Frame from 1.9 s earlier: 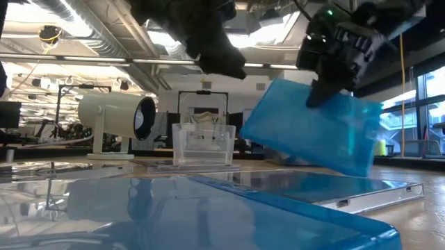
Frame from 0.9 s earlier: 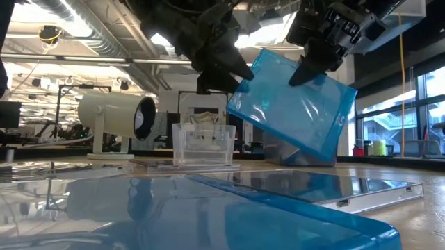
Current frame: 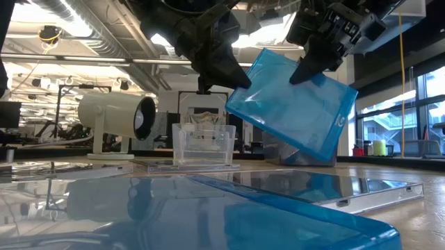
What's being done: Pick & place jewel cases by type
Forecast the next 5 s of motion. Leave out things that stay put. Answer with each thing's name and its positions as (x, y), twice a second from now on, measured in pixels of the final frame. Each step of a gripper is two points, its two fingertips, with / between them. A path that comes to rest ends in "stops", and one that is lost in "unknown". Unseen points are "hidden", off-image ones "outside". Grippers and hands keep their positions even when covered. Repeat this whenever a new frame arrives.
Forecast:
translucent blue disc case: (292, 104) (287, 103) (281, 69) (274, 35) (268, 1) (265, 1) (263, 0) (263, 0) (263, 1) (268, 22) (301, 60)
robot's left gripper: (249, 89)/(250, 88) (246, 89)/(246, 87) (240, 33)/(241, 32) outside outside outside outside outside (244, 2)/outside (220, 41)/(219, 35) (217, 52)/(216, 46)
robot's right gripper: (291, 84)/(288, 90) (305, 47)/(304, 56) (333, 58)/(330, 67) (326, 24)/(320, 33) (314, 9)/(306, 19) outside/(287, 4) outside outside outside (281, 39)/(282, 41) (321, 53)/(322, 56)

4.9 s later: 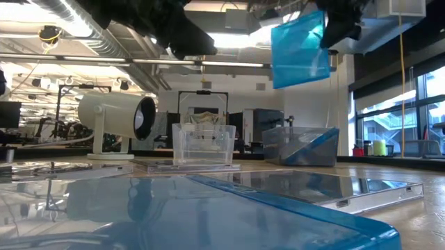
translucent blue disc case: (300, 50) (305, 102) (305, 114) (312, 138) (314, 143) stops
robot's left gripper: (218, 52)/(216, 46) (217, 51)/(216, 45) (217, 50)/(215, 44) (217, 50)/(215, 44) (217, 50)/(214, 44) (217, 51)/(215, 43) (208, 58)/(206, 48) (208, 56)/(204, 43) (185, 103)/(185, 99) (143, 140)/(138, 143) (126, 170)/(119, 175)
robot's right gripper: (322, 50)/(323, 52) (322, 90)/(323, 92) (321, 103)/(322, 106) (324, 108)/(330, 113) (297, 80)/(302, 85) (270, 68)/(267, 74) (257, 97)/(252, 99) (233, 142)/(230, 140) (234, 161)/(231, 158) (239, 167)/(236, 164) (243, 170)/(239, 168)

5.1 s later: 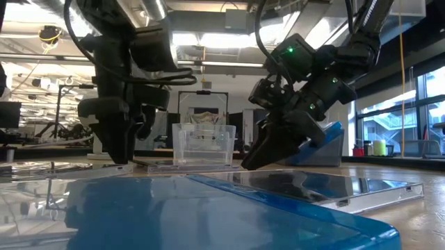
clear jewel case with brown insert: (186, 166) (194, 166) (197, 166) (202, 156) (207, 145) (212, 135) (212, 133) (212, 131) (211, 128) (211, 125) (210, 118)
robot's left gripper: (125, 172)/(119, 176) (149, 169)/(142, 173) (153, 168)/(147, 170) (157, 157)/(151, 157) (164, 134)/(158, 132) (178, 109)/(174, 104) (190, 101)/(187, 96) (200, 101)/(195, 102) (198, 124)/(191, 130) (196, 119)/(193, 122) (193, 114)/(193, 114)
robot's right gripper: (245, 173)/(241, 170) (247, 174)/(242, 171) (247, 175)/(244, 172) (249, 176)/(245, 174) (250, 177)/(245, 174) (250, 177)/(245, 174) (250, 177)/(245, 174) (249, 177)/(245, 174) (249, 177)/(245, 174) (250, 178)/(245, 175) (272, 162)/(265, 160)

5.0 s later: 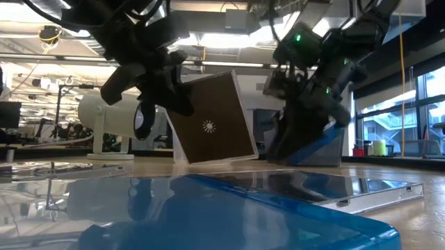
clear jewel case with brown insert: (210, 118) (214, 80) (205, 70) (197, 84) (198, 99) (200, 113) (202, 126) (202, 129) (202, 128) (202, 128) (202, 139)
robot's left gripper: (193, 114)/(193, 114) (202, 84)/(202, 85) (193, 57)/(193, 58) (186, 77)/(186, 78) (186, 97)/(186, 97) (191, 113)/(191, 114) (194, 118)/(193, 119) (196, 119)/(194, 122) (199, 116)/(192, 126) (203, 98)/(196, 110) (199, 92)/(192, 104)
robot's right gripper: (272, 162)/(265, 160) (270, 130)/(264, 130) (273, 133)/(267, 133) (272, 133)/(267, 133) (268, 139)/(263, 138) (271, 161)/(265, 158) stops

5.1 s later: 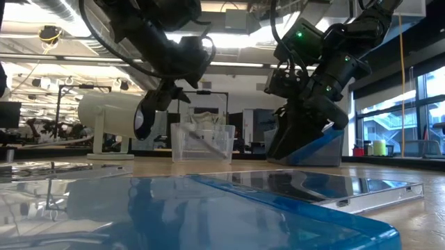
clear jewel case with brown insert: (202, 141) (202, 144) (202, 148) stops
clear jewel case with black spine: (59, 170) (59, 170) (59, 170) (59, 170) (59, 170) (62, 170) (64, 170) (67, 170) (71, 170) (75, 170) (79, 170)
robot's left gripper: (196, 89)/(190, 101) (195, 50)/(198, 59) (171, 58)/(172, 58) (54, 92)/(36, 75) outside outside outside outside outside outside (11, 175)/outside
robot's right gripper: (272, 162)/(267, 159) (273, 162)/(267, 160) (266, 156)/(261, 154) (262, 153)/(258, 151) (261, 152)/(257, 151) (253, 144)/(249, 143) (231, 141)/(224, 140) (194, 151)/(187, 150) (159, 173)/(154, 170) (151, 169)/(147, 166) (167, 188)/(160, 185)

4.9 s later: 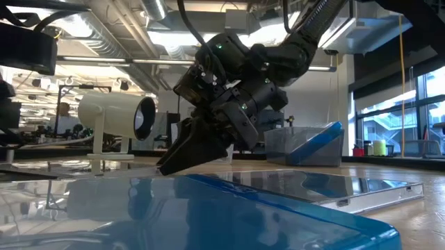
clear jewel case with black spine: (78, 170) (83, 169) (85, 169) (86, 169) (86, 167) (87, 161) (88, 156) (89, 151) (95, 135) (112, 119) (132, 104)
robot's left gripper: (6, 177)/outside (20, 173)/(8, 183) (27, 172)/(16, 181) (18, 174)/outside (16, 168)/(1, 175) (25, 153)/(11, 155) (27, 148)/(12, 149) (42, 131)/(30, 130) (58, 105)/(46, 99) (98, 70)/(90, 62) (128, 50)/(123, 44)
robot's right gripper: (164, 185)/(157, 181) (179, 199)/(171, 194) (185, 203)/(177, 197) (183, 202)/(176, 196) (183, 201)/(175, 195) (183, 201)/(175, 195) (182, 200)/(175, 195) (182, 200)/(174, 194) (181, 200)/(174, 194) (179, 198)/(171, 192) (166, 188)/(160, 183)

